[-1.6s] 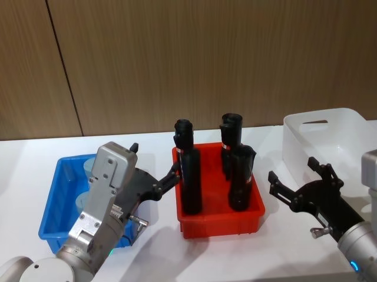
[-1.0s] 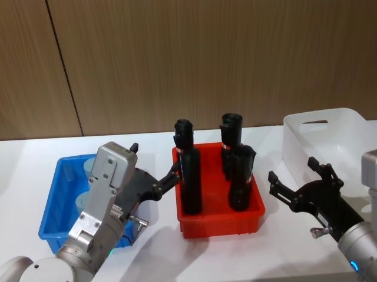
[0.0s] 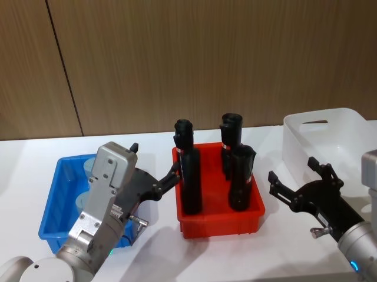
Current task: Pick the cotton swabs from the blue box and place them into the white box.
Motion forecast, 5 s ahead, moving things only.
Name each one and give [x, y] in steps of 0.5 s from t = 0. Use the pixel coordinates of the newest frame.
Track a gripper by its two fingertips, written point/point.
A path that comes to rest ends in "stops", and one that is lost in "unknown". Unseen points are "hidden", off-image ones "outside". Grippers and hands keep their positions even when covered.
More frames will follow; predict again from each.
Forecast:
cotton swab jar with blue lid: [91, 209] hidden hidden hidden [91, 209] [91, 209] [91, 209] [90, 209] [90, 208] [92, 204] [95, 199]
robot's left gripper: [136, 150]/[174, 167] [136, 149]/[174, 167] [125, 154]/[163, 167] [103, 173]/[141, 179] [83, 193]/[121, 195] [73, 202]/[110, 202] [67, 202]/[104, 203] [62, 204]/[99, 206] [66, 205]/[102, 207] [77, 201]/[105, 204] [81, 199]/[104, 201]

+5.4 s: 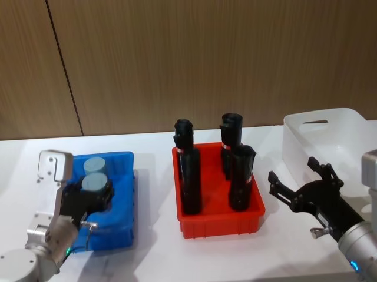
cotton swab jar with blue lid: [97, 193] [120, 169] [146, 160] [170, 162] [183, 162] [187, 162] stops
robot's left gripper: [85, 182]/[109, 185] [108, 153]/[132, 159] [135, 145]/[158, 153] [161, 145]/[183, 155] [174, 145]/[195, 156] [178, 144]/[199, 156] stops
robot's right gripper: [271, 174]/[309, 160] [271, 174]/[309, 160] [271, 174]/[309, 160] [271, 174]/[309, 160] [271, 174]/[309, 160] [270, 174]/[307, 160] [258, 182]/[292, 163] [234, 191]/[263, 169] [211, 191]/[237, 167] [196, 189]/[220, 166] [184, 190]/[208, 167]

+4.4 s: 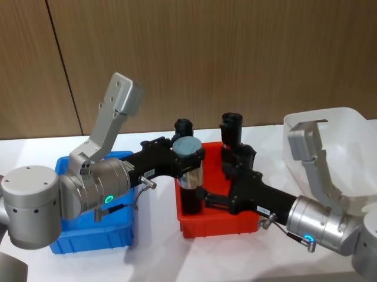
cotton swab jar with blue lid: [188, 162] [188, 162] [188, 162] [188, 162] [189, 160] [190, 158] [192, 156] [206, 151] [238, 141] [282, 128] [323, 124]
robot's right gripper: [197, 189]/[222, 166] [185, 190]/[209, 167] [180, 185]/[204, 162] [178, 178]/[202, 155] [177, 171]/[195, 155] [177, 168]/[193, 152] [177, 167]/[194, 151] [190, 162]/[207, 148] [224, 149]/[242, 138] [270, 132]/[290, 124] [313, 127]/[335, 121]

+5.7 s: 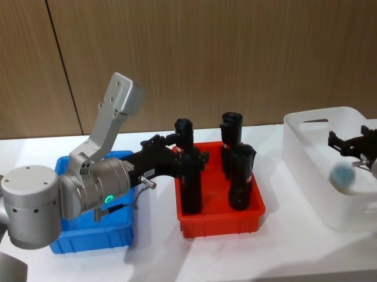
cotton swab jar with blue lid: [343, 178] [345, 197] [345, 197] [345, 197] [345, 197] hidden [345, 197] stops
robot's left gripper: [174, 142]/[205, 159] [174, 142]/[205, 159] [174, 142]/[205, 159] [161, 145]/[194, 163] [146, 147]/[182, 165] [136, 150]/[174, 167] stops
robot's right gripper: [331, 134]/[361, 128] [332, 133]/[367, 127] [332, 132]/[367, 126] [320, 139]/[355, 132] [304, 150]/[340, 141] [286, 162]/[323, 150] [272, 173]/[310, 159] [271, 173]/[309, 160] [271, 174]/[309, 160] [271, 174]/[309, 160] [272, 171]/[309, 157]

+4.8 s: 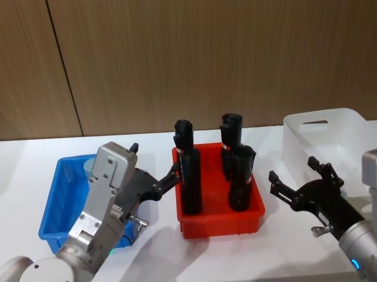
black wrapped cylinder: [242, 177] [242, 177] [242, 177] [242, 177] [242, 177] [242, 177] [242, 175] [242, 172] [243, 160] [258, 135] [289, 113]
robot's right gripper: [271, 173]/[309, 159] [271, 167]/[306, 153] [263, 161]/[292, 146] [252, 165]/[278, 148] [239, 171]/[261, 154] [233, 170]/[254, 153] [233, 165]/[252, 150] [236, 159]/[247, 151] [237, 148]/[247, 141] [256, 118]/[264, 112] [285, 95]/[296, 90]

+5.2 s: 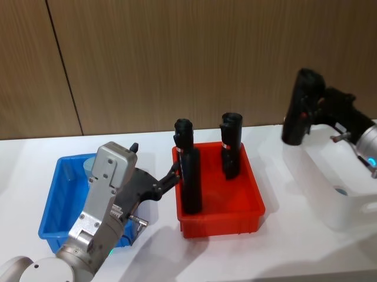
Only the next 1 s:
black wrapped cylinder: [302, 106] [338, 117] [362, 172]
robot's right gripper: [301, 89]/[313, 85] [340, 85]/[354, 82] [372, 92]/outside

